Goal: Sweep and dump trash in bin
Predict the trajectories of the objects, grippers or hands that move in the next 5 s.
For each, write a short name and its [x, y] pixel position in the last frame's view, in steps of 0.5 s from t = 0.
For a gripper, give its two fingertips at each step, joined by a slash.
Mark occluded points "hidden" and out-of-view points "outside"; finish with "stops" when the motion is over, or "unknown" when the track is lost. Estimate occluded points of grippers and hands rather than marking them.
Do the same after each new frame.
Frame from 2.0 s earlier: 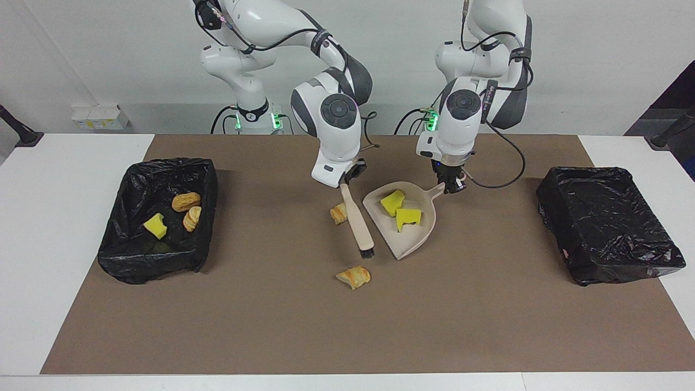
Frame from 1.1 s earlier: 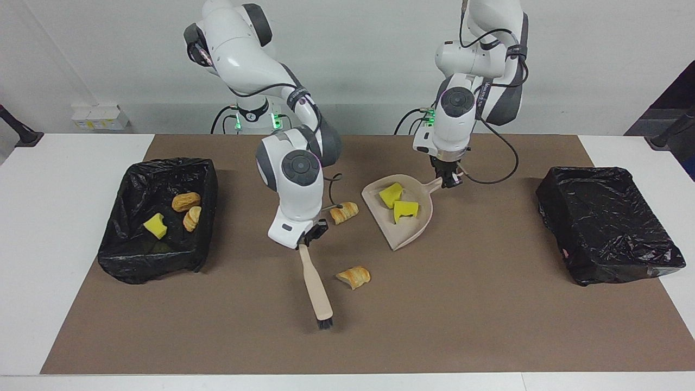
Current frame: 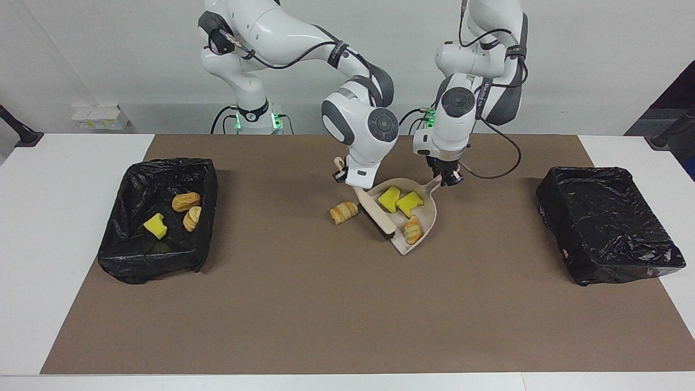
beige hand brush: [367, 202] [339, 207] [316, 203] [336, 201] [349, 199] [358, 192] [356, 172] [371, 166] [380, 167] stops
beige dustpan: [403, 212] [400, 209] [399, 208] [399, 207] [399, 207] [404, 209] [421, 213] [464, 214] [548, 210] [630, 198] [647, 198]
golden croissant piece: [413, 229] [407, 226] [406, 225] [406, 225] [405, 226] [412, 229] [432, 234] [482, 236] [573, 229] [662, 215] [678, 216]
striped croissant piece: [344, 212] [344, 212] [344, 212] [357, 207] [372, 203] [387, 204] [403, 212] [444, 218] [527, 219] [608, 210] [621, 207]
yellow sponge chunk: [389, 198] [388, 193] [388, 192] [390, 192] [396, 193] [405, 195] [417, 199] [453, 200] [525, 198] [602, 187] [626, 186]
notched yellow sponge chunk: [409, 202] [407, 200] [407, 199] [408, 200] [410, 202] [417, 204] [431, 208] [472, 207] [549, 202] [629, 190] [653, 189]
robot's left gripper: [436, 178]/[443, 185] [437, 178]/[443, 185] [437, 178]/[442, 185] [437, 178]/[443, 185] [437, 178]/[443, 185] [437, 178]/[443, 185] [448, 178]/[455, 185] [482, 172]/[491, 178] [546, 160]/[559, 164] [619, 146]/[632, 148] [671, 146]/[686, 149]
robot's right gripper: [344, 179]/[350, 175] [305, 172]/[313, 169] [299, 173]/[306, 172] [332, 170]/[339, 169] [362, 167]/[369, 166] [344, 158]/[352, 157] [344, 140]/[352, 140] [368, 138]/[375, 138] [372, 142]/[379, 141] stops

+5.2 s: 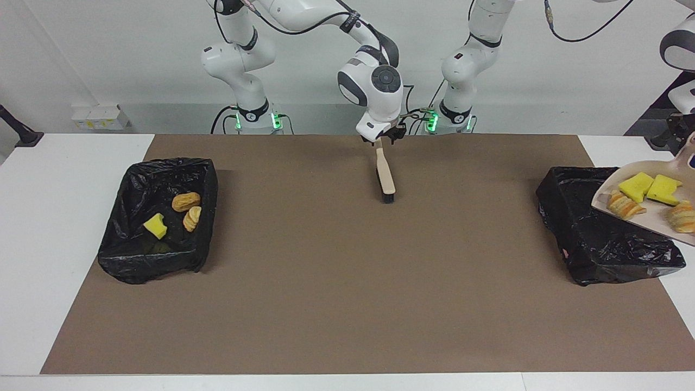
beige dustpan: [655, 198] [656, 189] [662, 193] [667, 204] [657, 197] [653, 192] [676, 197] [669, 211] [636, 227] [571, 237] [473, 237]
golden croissant piece: [684, 217] [645, 216] [599, 240] [600, 239] [601, 239] [601, 239] [601, 239] [601, 239] [601, 239] hidden [601, 239]
striped croissant piece: [625, 205] [610, 196] [594, 210] [592, 212] [591, 213] [591, 213] [591, 213] [591, 213] [591, 213] hidden [591, 213]
yellow sponge chunk: [636, 186] [632, 176] [634, 180] [636, 190] [621, 183] [593, 185] [597, 186] stops
notched yellow sponge chunk: [664, 189] [657, 182] [656, 190] [657, 199] [639, 194] [606, 197] stops
robot's left gripper: [684, 145]/outside outside outside outside outside outside outside outside outside [599, 184]/[613, 188] [484, 180]/[497, 183]
robot's right gripper: [373, 145]/[391, 143] [342, 163]/[371, 164] [282, 162]/[314, 166] [233, 148]/[268, 153] [203, 136]/[240, 144] [190, 136]/[227, 143] [182, 136]/[219, 143] [181, 136]/[218, 143] [175, 136]/[212, 144] stops

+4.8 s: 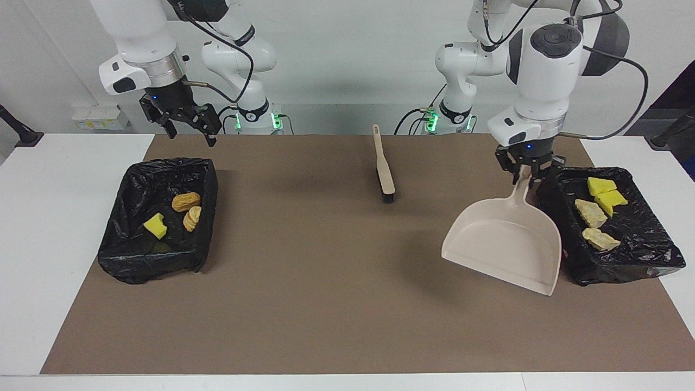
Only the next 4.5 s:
beige dustpan: [506, 239] [419, 233] [383, 254] [380, 260] stops
robot's left gripper: [521, 183]/[534, 186] [430, 178]/[442, 181] [388, 206]/[398, 209] [380, 213]/[390, 214] [374, 214]/[384, 215] [382, 208]/[412, 208] [461, 187]/[494, 185] [509, 169]/[545, 168] [546, 137]/[583, 136] [543, 121]/[582, 120]

